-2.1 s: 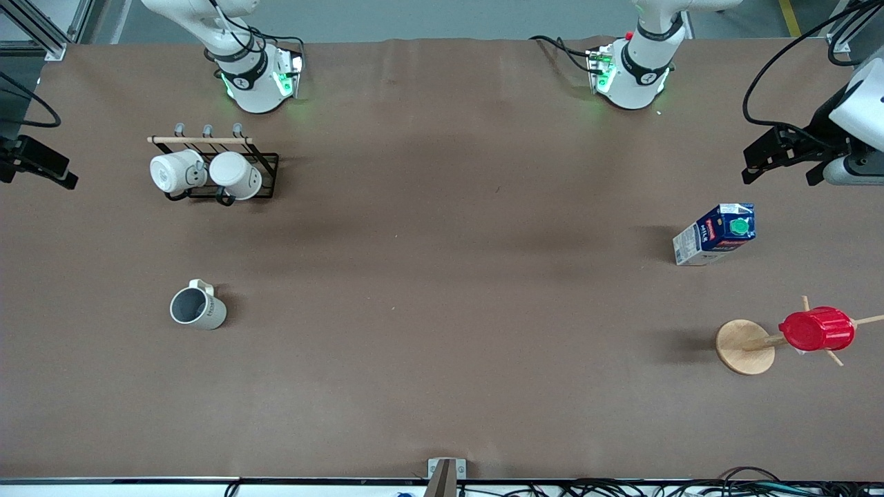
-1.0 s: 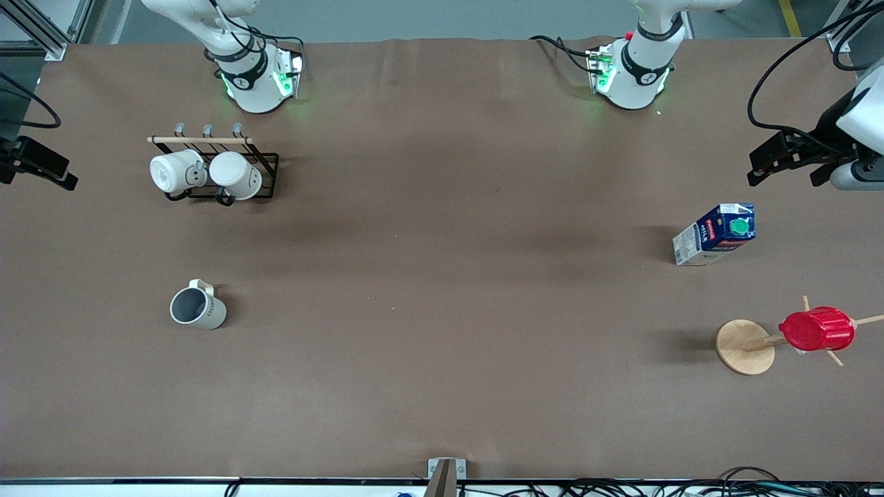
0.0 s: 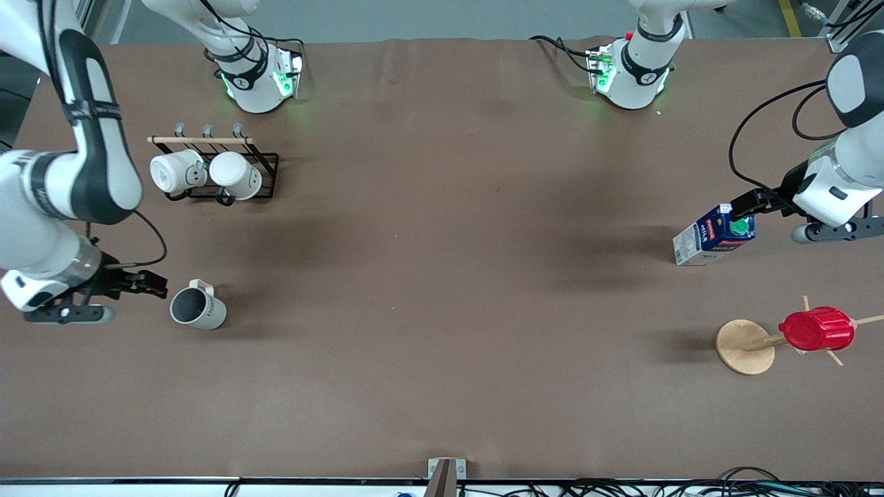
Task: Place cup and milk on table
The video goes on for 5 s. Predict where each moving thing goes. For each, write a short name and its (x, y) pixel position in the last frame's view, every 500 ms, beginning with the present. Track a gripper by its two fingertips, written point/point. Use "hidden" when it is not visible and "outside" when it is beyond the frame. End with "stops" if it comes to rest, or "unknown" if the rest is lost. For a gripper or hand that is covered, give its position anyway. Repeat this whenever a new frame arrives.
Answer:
grey mug: (197, 305) (197, 305) (197, 305) (203, 306) (216, 308) (327, 290) (384, 280) (428, 272) stops
robot's left gripper: (734, 218)/(781, 213) (734, 222)/(778, 216) (717, 225)/(759, 219) (713, 225)/(754, 220) (716, 225)/(757, 219) (716, 226)/(757, 221) (717, 226)/(757, 221) (712, 222)/(752, 217) (711, 220)/(750, 215) (711, 218)/(750, 213) (717, 224)/(747, 221)
robot's right gripper: (118, 295)/(161, 294) (153, 302)/(192, 300) (160, 307)/(194, 305) (175, 310)/(178, 310) (175, 309)/(177, 309) (306, 292)/(308, 292) (381, 279)/(382, 279) (410, 270)/(412, 271) (412, 273)/(415, 273) (387, 278)/(418, 286) (224, 272)/(270, 291)

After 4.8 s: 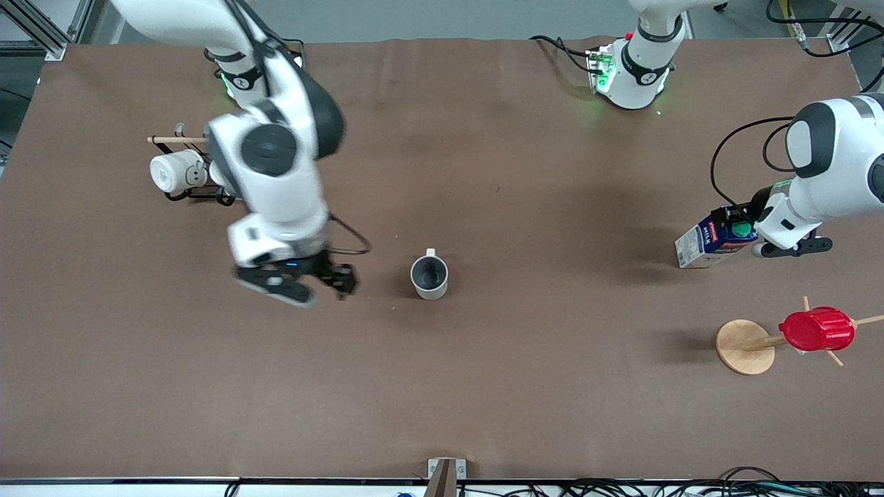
blue and white milk carton: (716, 237) (706, 258) (631, 263) (559, 259) (493, 255) hidden hidden (486, 265) stops
robot's left gripper: (715, 220)/(745, 217) (706, 235)/(736, 234) (631, 233)/(662, 235) (538, 220)/(568, 222) (482, 232)/(510, 232) (473, 246)/(501, 245) (471, 248)/(504, 247) (480, 233)/(527, 232) (556, 208)/(606, 206) (619, 187)/(669, 190) (693, 196)/(749, 202)
robot's right gripper: (296, 279)/(339, 295) (131, 242)/(184, 256) (20, 174)/(82, 181) stops

